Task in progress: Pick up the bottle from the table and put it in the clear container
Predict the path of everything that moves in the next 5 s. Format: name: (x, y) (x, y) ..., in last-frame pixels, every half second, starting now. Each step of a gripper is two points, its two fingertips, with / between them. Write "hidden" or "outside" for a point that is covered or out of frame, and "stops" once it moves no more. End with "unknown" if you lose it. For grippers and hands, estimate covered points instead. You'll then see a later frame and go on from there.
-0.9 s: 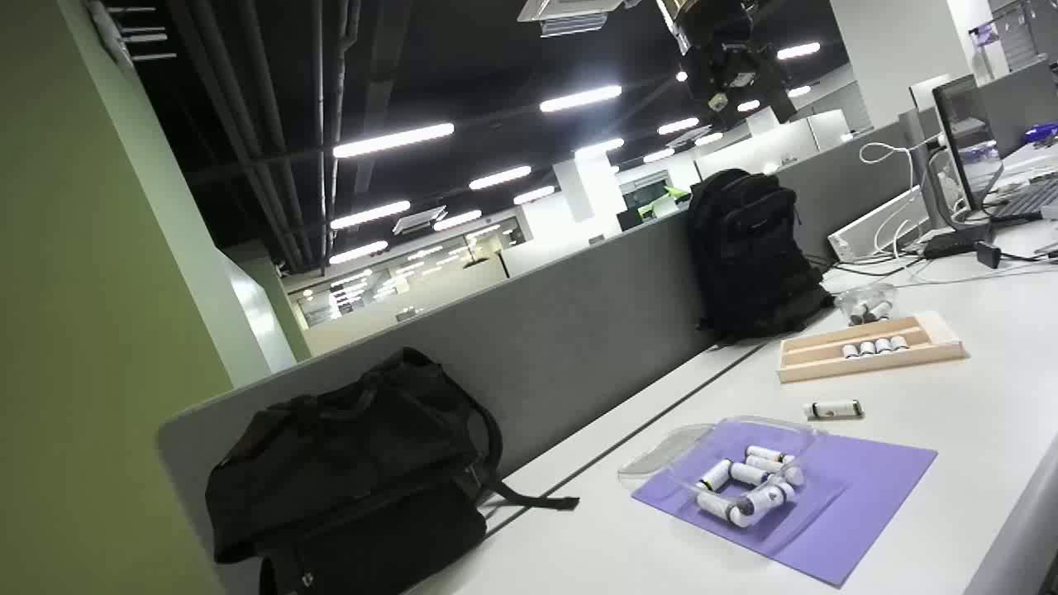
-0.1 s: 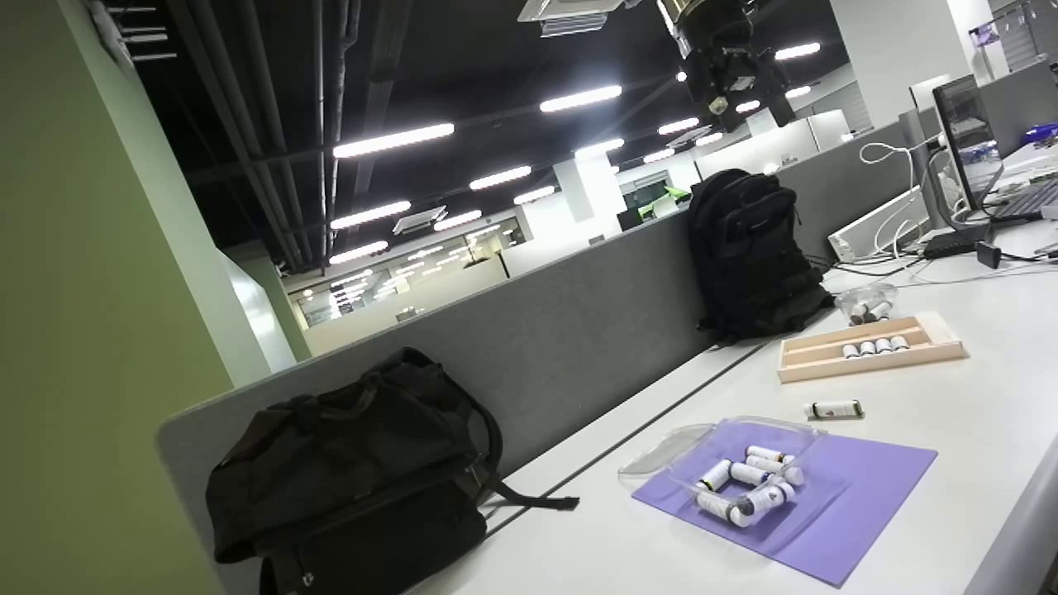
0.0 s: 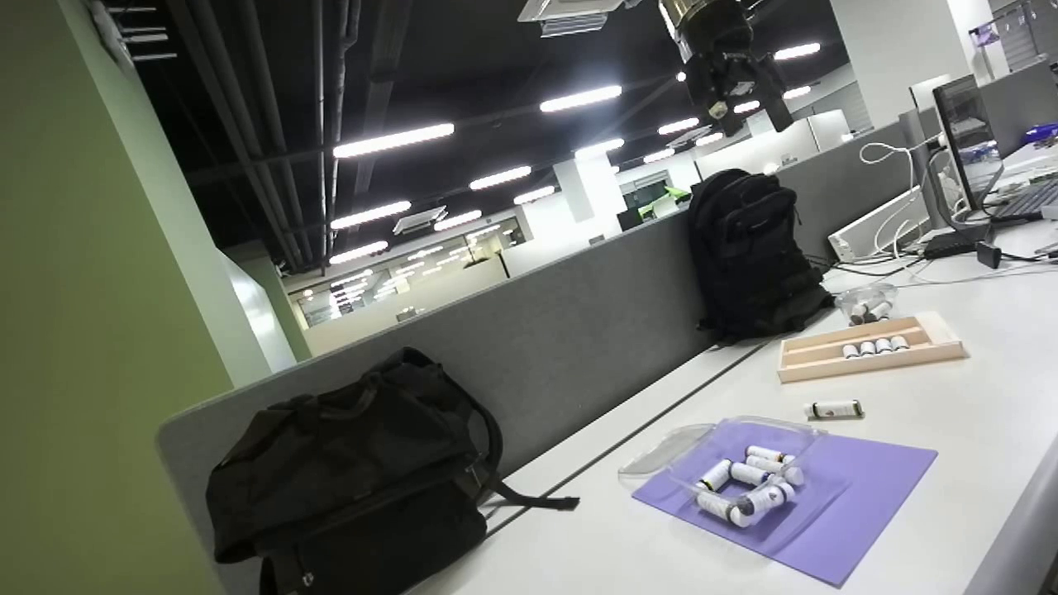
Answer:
black two-finger gripper: (731, 136)/(784, 127) (764, 192)/(815, 183) (797, 213)/(843, 197) (814, 274)/(850, 255) (831, 335)/(857, 314) (846, 393)/(862, 371) (840, 415)/(851, 402) (838, 413)/(847, 402) (836, 411)/(842, 401) stops

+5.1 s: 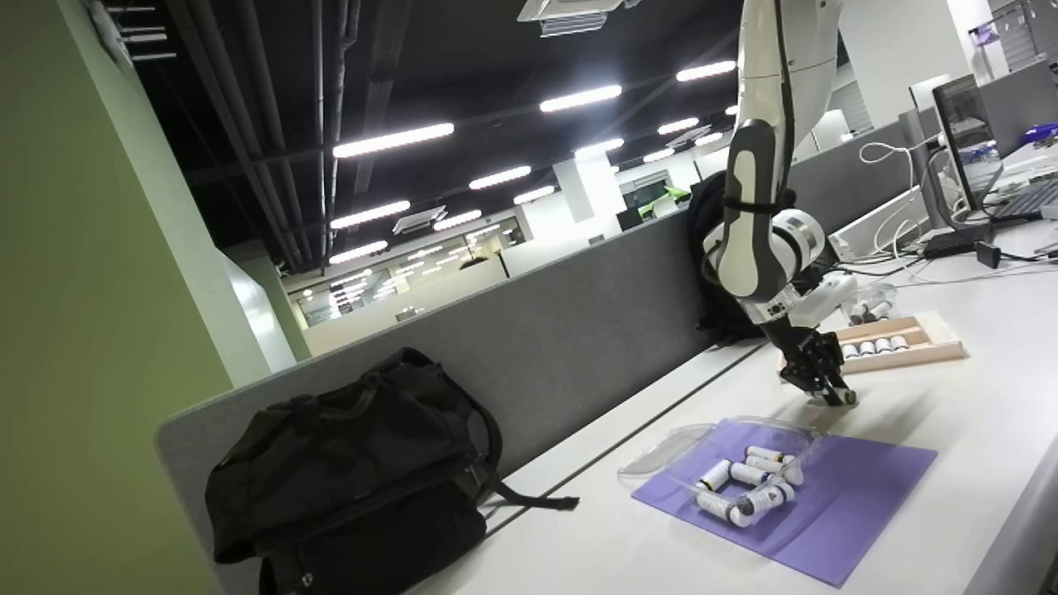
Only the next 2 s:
small white-labelled bottle with dark cap: (830, 397) (809, 386) (789, 375) (755, 383) (746, 448)
black two-finger gripper: (833, 403)/(838, 393) (812, 393)/(817, 383) (792, 382)/(797, 372) (761, 390)/(764, 379) (752, 440)/(751, 430)

